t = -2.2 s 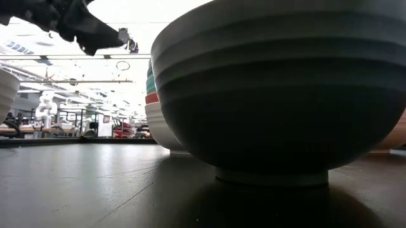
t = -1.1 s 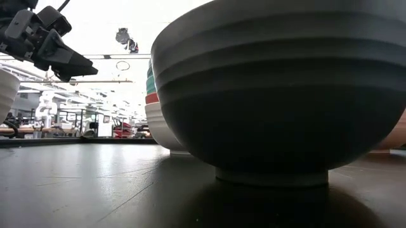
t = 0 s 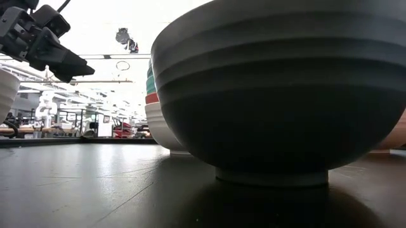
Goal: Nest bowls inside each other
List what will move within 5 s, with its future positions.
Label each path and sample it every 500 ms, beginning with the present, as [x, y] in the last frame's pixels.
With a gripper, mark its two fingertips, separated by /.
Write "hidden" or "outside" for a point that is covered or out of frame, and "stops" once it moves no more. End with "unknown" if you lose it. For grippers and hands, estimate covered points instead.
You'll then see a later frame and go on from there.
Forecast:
peach bowl: [374, 128] [374, 128] [374, 128] [374, 128] [367, 124] hidden hidden hidden [225, 24] [214, 28] [205, 36]

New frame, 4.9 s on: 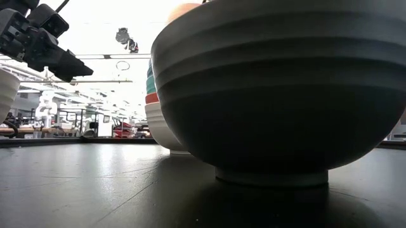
peach bowl: [204, 34] [206, 44] hidden hidden hidden hidden hidden hidden hidden hidden hidden
white ribbed bowl: [188, 127] [191, 126] [197, 126] hidden hidden hidden hidden hidden hidden hidden hidden
right gripper: [226, 42]/[236, 49] [226, 52]/[236, 59] [224, 65]/[235, 71] [223, 75]/[234, 79] [223, 78]/[234, 82] [222, 79]/[233, 82] [222, 79]/[233, 82] [222, 79]/[233, 82] [220, 74]/[235, 78] [216, 72]/[237, 76] [212, 71]/[236, 75]

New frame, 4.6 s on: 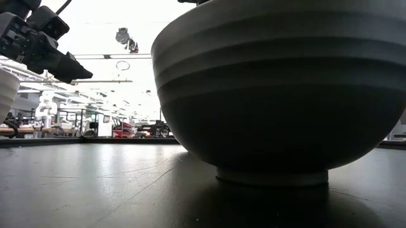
left gripper: [93, 75]/[83, 67] [93, 75]/[83, 67] [93, 75]/[83, 67] [91, 75]/[82, 66] [91, 75]/[80, 63] [91, 75]/[80, 63] [92, 71]/[81, 59] [96, 50]/[85, 40] [98, 32]/[87, 23] [98, 33]/[89, 23] [84, 35]/[84, 20]
right gripper: [216, 72]/[237, 76] [211, 71]/[235, 75] [207, 70]/[233, 73] [203, 67]/[231, 71] [202, 62]/[230, 66] [220, 49]/[247, 52] [235, 38]/[261, 42] outside outside outside outside

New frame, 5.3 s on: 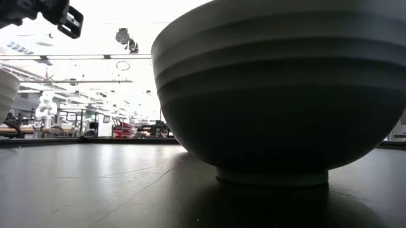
cream ribbed bowl: [3, 101] [3, 101] [3, 101] [3, 101] [3, 101] [3, 101] [3, 101] [5, 98] [46, 56] [123, 14] [177, 11]
left gripper: [76, 37]/[82, 18] outside [59, 20]/[72, 6] [29, 41]/[57, 16] [18, 60]/[22, 40] [12, 73]/[1, 62] [5, 87]/[0, 77] [2, 87]/[0, 78] [24, 49]/[29, 36] [98, 29]/[105, 11] [156, 36]/[163, 19]

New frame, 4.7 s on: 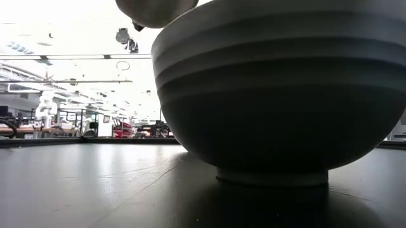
cream ribbed bowl: [157, 3] [190, 17] [209, 25] hidden hidden hidden hidden hidden hidden hidden hidden
left gripper: [138, 29]/[143, 10] [168, 41]/[176, 25] [188, 55]/[197, 43] [190, 69]/[199, 61] [189, 77]/[199, 71] stops

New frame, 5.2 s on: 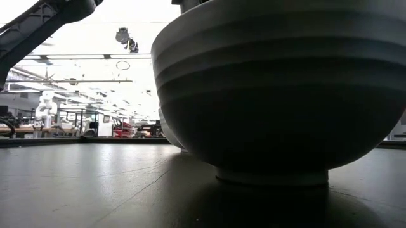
left gripper: [192, 76]/[202, 71] [193, 74]/[204, 69] [194, 73]/[204, 68] [194, 73]/[205, 68] [194, 74]/[205, 69] [193, 73]/[204, 68] [192, 71]/[204, 65] [188, 73]/[209, 64] [184, 72]/[215, 60] [185, 52]/[215, 41] [181, 22]/[206, 11]

